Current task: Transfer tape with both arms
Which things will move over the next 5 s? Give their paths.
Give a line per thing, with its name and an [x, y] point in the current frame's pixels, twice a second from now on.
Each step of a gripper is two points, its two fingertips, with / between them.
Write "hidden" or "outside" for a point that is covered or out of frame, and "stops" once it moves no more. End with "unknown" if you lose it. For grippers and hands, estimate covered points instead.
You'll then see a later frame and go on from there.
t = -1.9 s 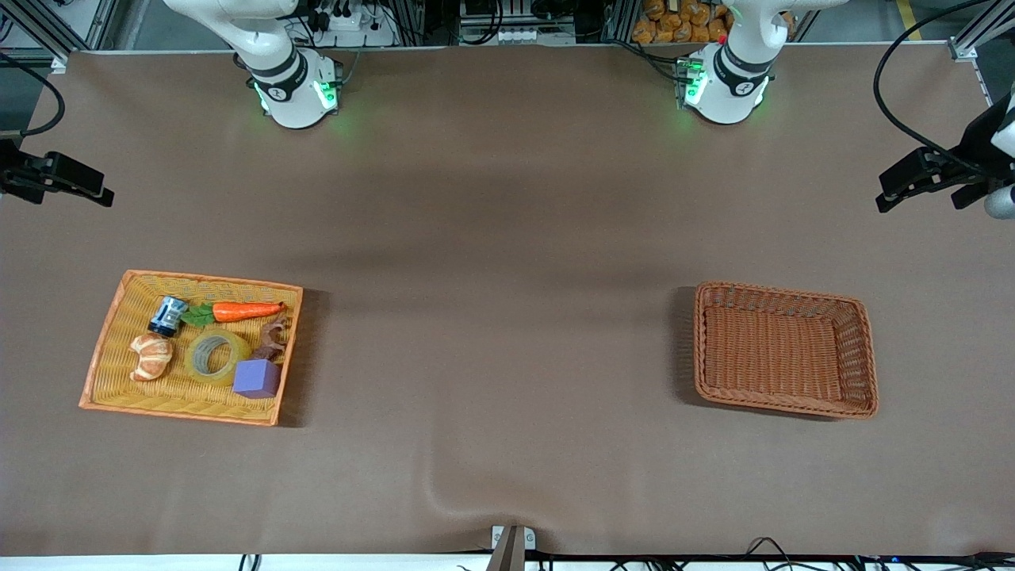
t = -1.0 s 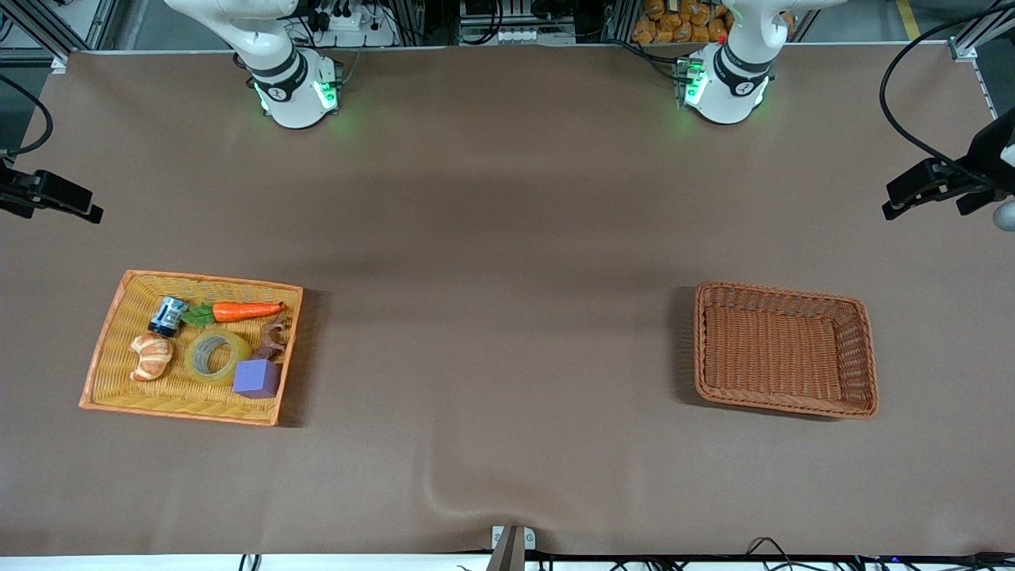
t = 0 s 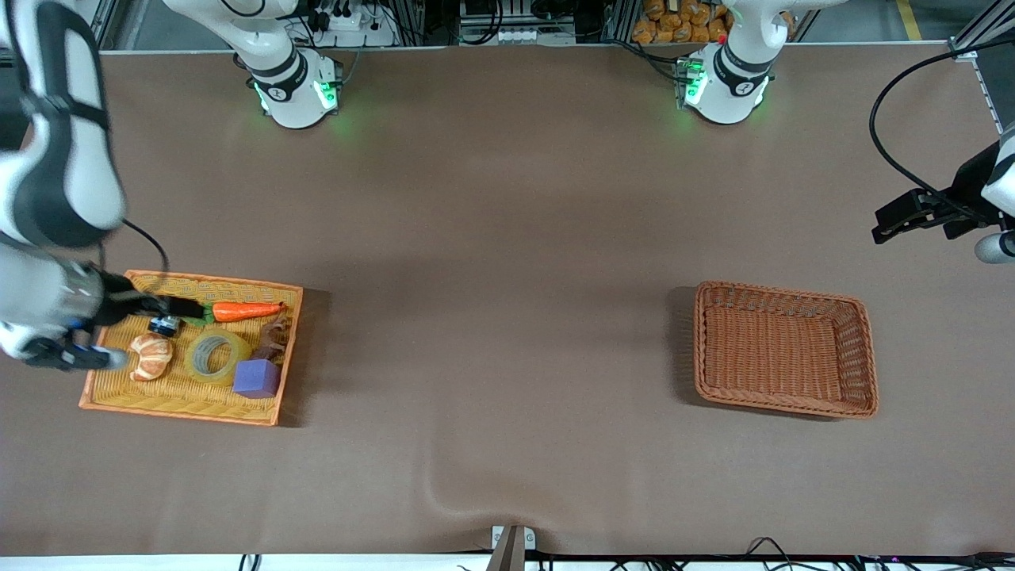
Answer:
yellow tape roll: [217, 355] [217, 355] [217, 355] [214, 358] [210, 361] [208, 364] [230, 378] [305, 366] [400, 337] [445, 327] [470, 325]
robot's left gripper: [877, 239]/[943, 234] [876, 241]/[941, 236] [874, 244]/[939, 239] [854, 245]/[919, 242] [852, 247]/[917, 245] [839, 249]/[903, 248] [823, 240]/[886, 242] [819, 240]/[881, 242] [801, 260]/[863, 262] [751, 278]/[808, 281] [750, 287]/[807, 287]
robot's right gripper: [156, 311]/[203, 314] [207, 354]/[250, 351] [168, 367]/[210, 359] [169, 363]/[207, 357] [192, 354]/[205, 353] [179, 371]/[188, 369] [197, 388]/[207, 385] [275, 381]/[285, 377] [366, 340]/[377, 339] [469, 328]/[479, 325] [455, 333]/[481, 326]

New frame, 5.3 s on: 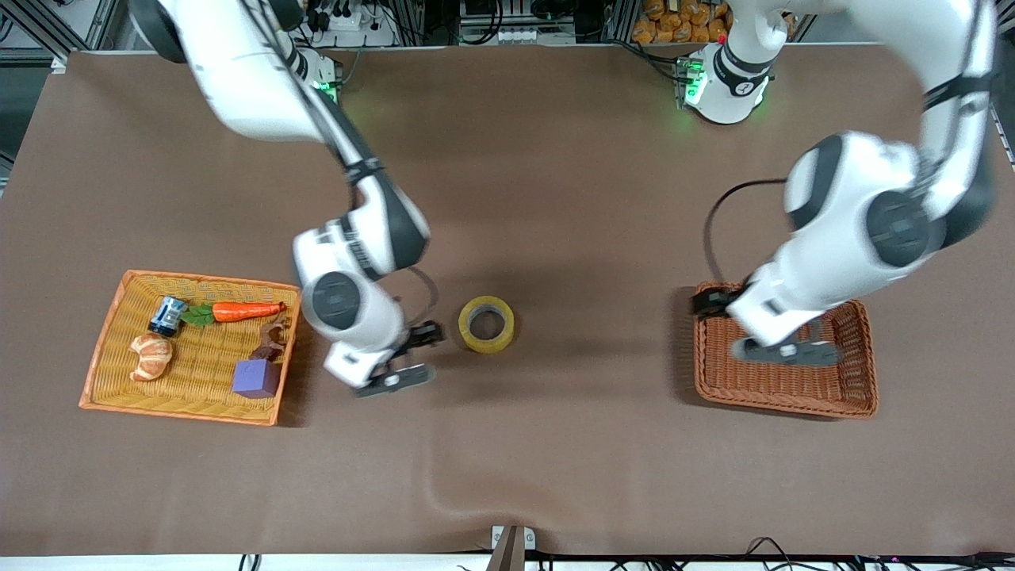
yellow tape roll: [487, 324] [487, 324] [487, 324] [487, 324] [510, 347] [570, 365] [743, 362] [781, 351] stops
robot's left gripper: [703, 315]/[757, 319] [561, 328]/[608, 331] [503, 328]/[546, 333] [494, 325]/[534, 328] [501, 329]/[512, 330] [581, 369]/[593, 368] [778, 361]/[790, 360] [798, 350]/[809, 349] [827, 369]/[873, 369] [885, 315]/[949, 312] [897, 270]/[961, 261]
robot's right gripper: [386, 353]/[431, 341] [208, 357]/[259, 346] [100, 281]/[159, 272] [60, 243]/[123, 243] [53, 240]/[118, 240] [57, 243]/[122, 239] [60, 244]/[125, 239] [82, 254]/[146, 246] [72, 255]/[136, 255] stops

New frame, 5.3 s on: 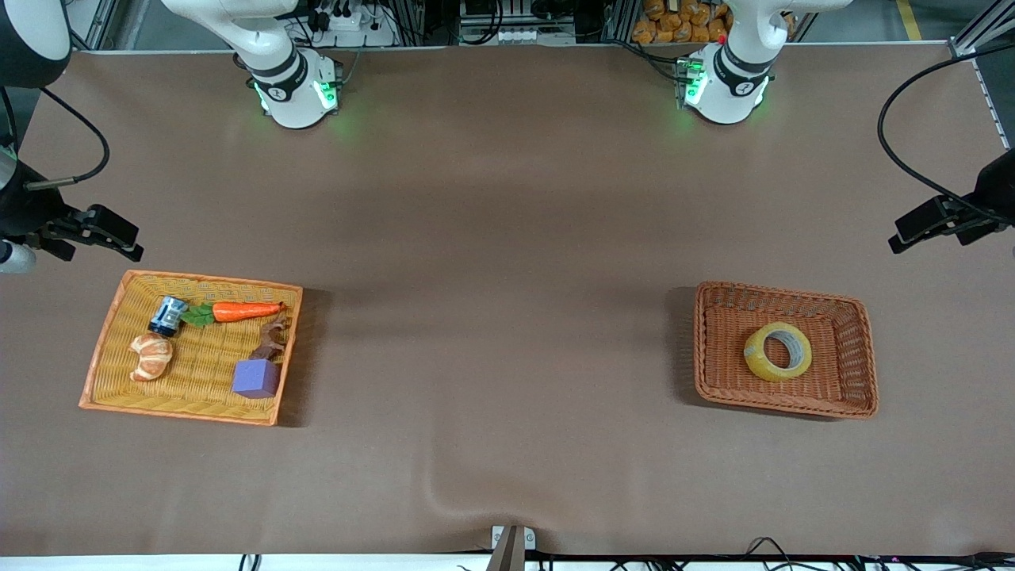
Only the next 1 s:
robot's left gripper: [895, 249]/[956, 241] [851, 247]/[908, 234] [846, 242]/[907, 229]

